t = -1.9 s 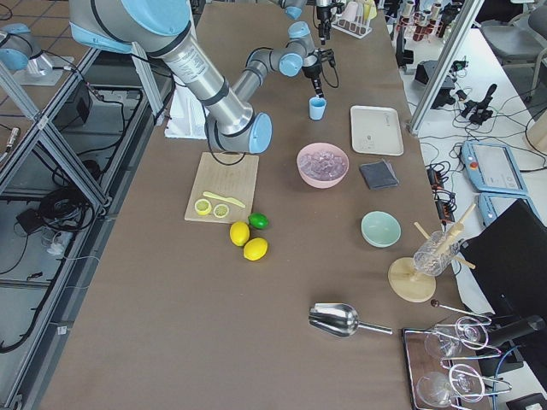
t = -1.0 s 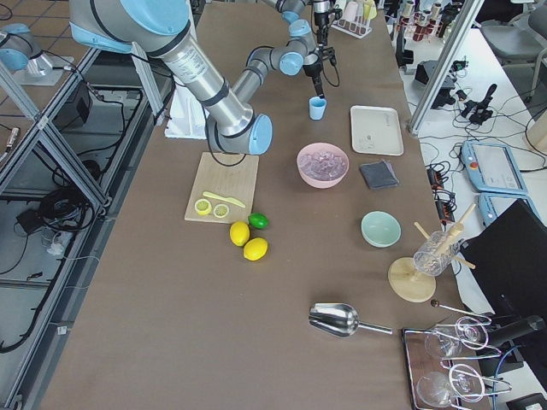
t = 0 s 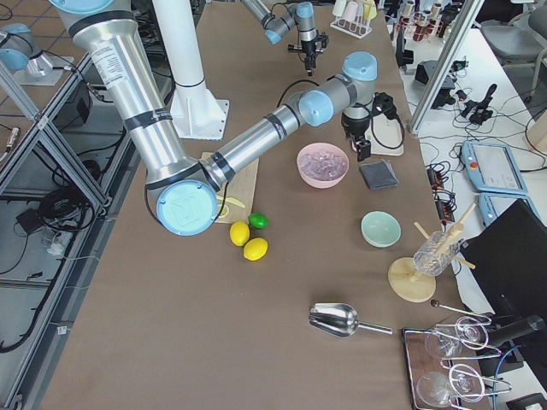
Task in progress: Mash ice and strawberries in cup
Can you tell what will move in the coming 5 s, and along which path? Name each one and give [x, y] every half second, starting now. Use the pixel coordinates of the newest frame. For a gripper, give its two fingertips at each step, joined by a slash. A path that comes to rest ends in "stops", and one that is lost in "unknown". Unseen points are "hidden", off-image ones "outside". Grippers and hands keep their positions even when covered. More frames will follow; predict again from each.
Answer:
robot's left gripper: [313, 69]/[309, 76] [312, 68]/[309, 76] [313, 69]/[310, 75] [312, 71]/[311, 74] [316, 68]/[314, 71] [324, 70]/[323, 72] [321, 78]/[320, 80] [316, 86]/[315, 88] [316, 90]/[315, 93] [318, 94]/[316, 97] [320, 98]/[318, 101]
robot's right gripper: [349, 139]/[360, 158] [346, 160]/[359, 180] [341, 165]/[354, 186] [338, 167]/[351, 187] [338, 166]/[351, 187] [337, 169]/[350, 190] [329, 202]/[344, 223] [319, 234]/[336, 258] [316, 244]/[333, 268] [319, 253]/[337, 278] [323, 253]/[341, 277]

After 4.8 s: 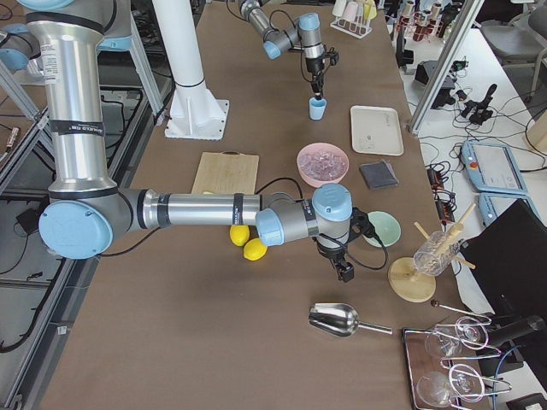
robot's left gripper: [320, 98]/[318, 100] [320, 97]/[318, 101] [327, 82]/[324, 89] [335, 51]/[335, 58] [327, 38]/[327, 46] [321, 38]/[320, 46] [319, 40]/[319, 48] [316, 44]/[316, 52] [314, 46]/[314, 54] [312, 49]/[311, 56] [312, 50]/[311, 56]
robot's right gripper: [323, 253]/[341, 277] [323, 252]/[341, 276] [323, 251]/[341, 275] [325, 246]/[343, 270] [326, 244]/[345, 267] [328, 240]/[347, 263] [328, 239]/[348, 261] [328, 238]/[348, 260] [329, 237]/[349, 259] [329, 236]/[348, 258] [325, 239]/[344, 261]

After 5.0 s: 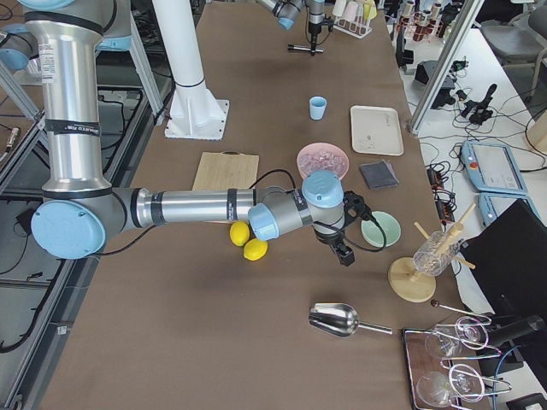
steel muddler with black tip: [305, 49] [309, 50] [313, 50] [317, 51] [337, 52] [339, 55] [338, 58] [336, 61] [337, 62] [337, 62] [336, 68]
robot's left gripper: [312, 50]/[311, 56] [312, 52]/[311, 55] [312, 53]/[312, 55] [323, 53]/[323, 55] [345, 53]/[345, 55] [352, 50]/[352, 51] [349, 56]/[349, 57] [348, 53]/[348, 54] [338, 62]/[338, 63] [345, 55]/[345, 56] [346, 60]/[346, 62]
robot's right gripper: [325, 239]/[344, 261] [326, 241]/[344, 263] [326, 241]/[344, 264] [327, 240]/[346, 262] [328, 238]/[346, 261] [326, 241]/[344, 264] [325, 244]/[342, 268] [324, 246]/[341, 270] [322, 247]/[339, 271] stops

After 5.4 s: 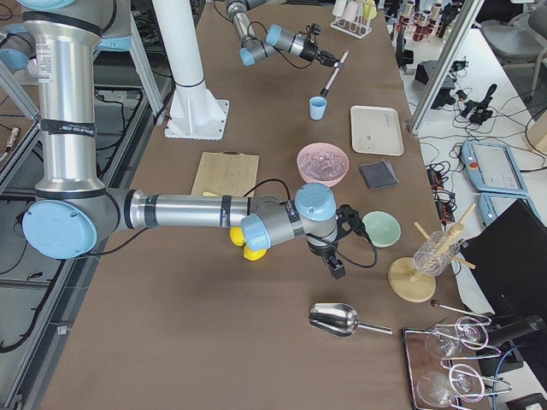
steel muddler with black tip: [334, 73] [331, 77] [329, 81] [328, 84] [332, 81] [336, 74] [336, 75] [333, 79] [331, 81] [329, 84] [328, 86]
robot's left gripper: [342, 66]/[342, 68] [336, 71]/[336, 73] [336, 72]/[336, 74] [335, 75]/[336, 78] [336, 77]/[336, 79] [343, 66]/[344, 69] [344, 69]/[344, 71] [340, 71]/[341, 74] [336, 75]/[336, 78] stops

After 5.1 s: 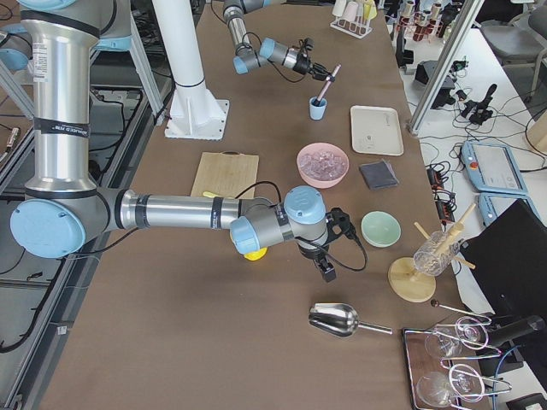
steel muddler with black tip: [327, 86] [334, 74] [340, 62] [332, 54] [321, 48] [313, 44] [311, 46] stops
robot's left gripper: [334, 78]/[334, 80] [341, 68]/[341, 70] [351, 57]/[351, 59] [342, 38]/[343, 40] [327, 36]/[327, 37] [319, 47]/[319, 49] [317, 48]/[316, 51] [323, 35]/[322, 42] [335, 13]/[335, 20] outside outside
robot's right gripper: [311, 251]/[327, 276] [312, 250]/[327, 275] [313, 248]/[330, 273] [314, 244]/[331, 268] [315, 241]/[332, 265] [316, 240]/[333, 264] [316, 239]/[333, 263] [317, 238]/[334, 261] [316, 238]/[334, 261] [312, 243]/[327, 268] [310, 249]/[324, 275]

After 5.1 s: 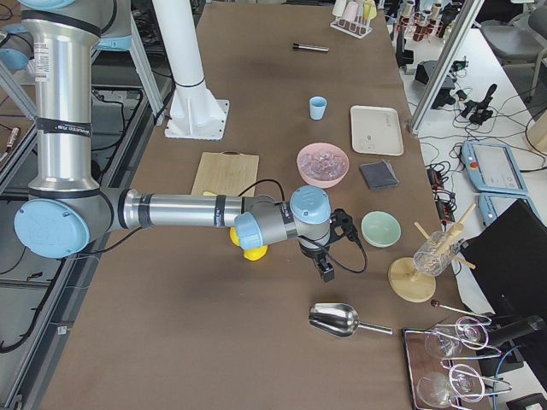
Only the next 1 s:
robot's right gripper: [310, 250]/[324, 276] [306, 255]/[320, 281] [329, 239]/[343, 266]

